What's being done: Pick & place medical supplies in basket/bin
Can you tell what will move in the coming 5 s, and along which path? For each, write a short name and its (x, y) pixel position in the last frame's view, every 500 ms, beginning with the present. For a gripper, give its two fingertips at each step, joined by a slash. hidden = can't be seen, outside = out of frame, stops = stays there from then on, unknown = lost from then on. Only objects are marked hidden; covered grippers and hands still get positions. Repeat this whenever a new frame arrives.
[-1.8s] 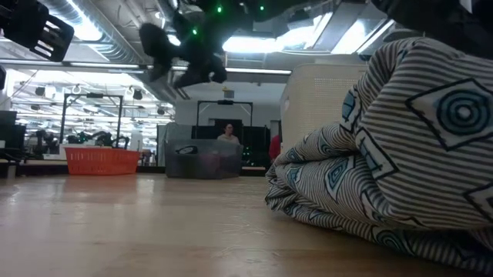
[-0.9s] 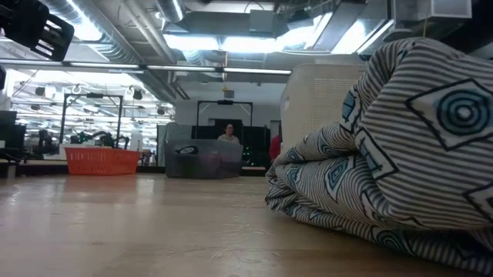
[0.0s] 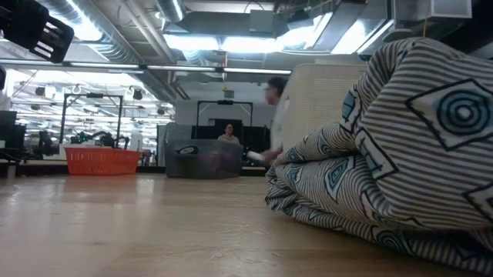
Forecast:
striped cloth with blue diamond pattern: (408, 154) (408, 154) (409, 155) (411, 155) (412, 155) (413, 155) (413, 155) (411, 169) (413, 181) (411, 180) (400, 183)
robot's left gripper: (23, 26)/outside (23, 35)/outside (24, 35)/outside (25, 35)/outside (26, 36)/outside stops

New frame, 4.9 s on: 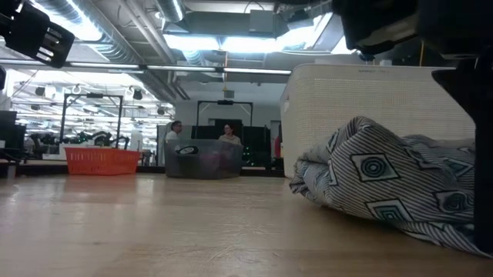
striped cloth with blue diamond pattern: (401, 183) (398, 181) (371, 158) (328, 121) (298, 78) (289, 28) (294, 3) (323, 11) (342, 38) hidden hidden
robot's left gripper: (26, 40)/outside (26, 40)/outside (26, 40)/outside (26, 40)/outside (26, 40)/outside (26, 40)/outside (26, 40)/outside (31, 51)/outside (31, 79)/outside stops
robot's right gripper: outside outside (341, 176)/(341, 176) (271, 38)/(271, 38) outside outside outside outside outside (336, 52)/(336, 52) (354, 111)/(354, 111)

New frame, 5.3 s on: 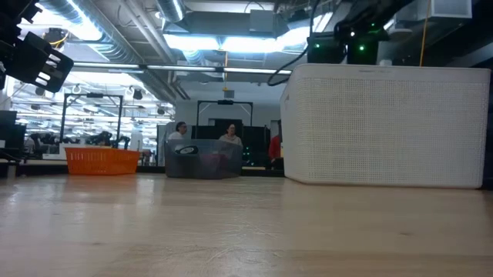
robot's left gripper: (33, 77)/outside (33, 77)/outside (33, 77)/outside (33, 77)/outside (41, 64)/(2, 47) (43, 9)/outside outside outside (51, 38)/(11, 21) (104, 68)/(85, 58) (116, 91)/(101, 86)
robot's right gripper: (353, 131)/(353, 131) (344, 140)/(345, 139) (337, 141)/(353, 137) (317, 104)/(334, 105) (277, 30)/(292, 41) outside outside outside outside (419, 43)/(398, 60) (419, 50)/(397, 64)

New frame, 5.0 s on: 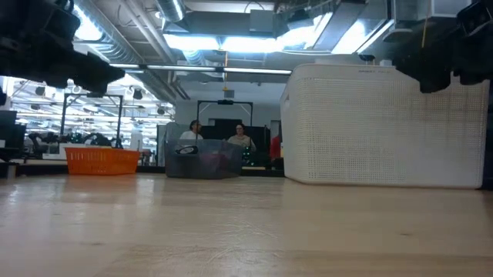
robot's left gripper: (117, 93)/(102, 88) (126, 104)/(116, 103) stops
robot's right gripper: (419, 52)/(396, 65) (417, 69)/(395, 80) stops

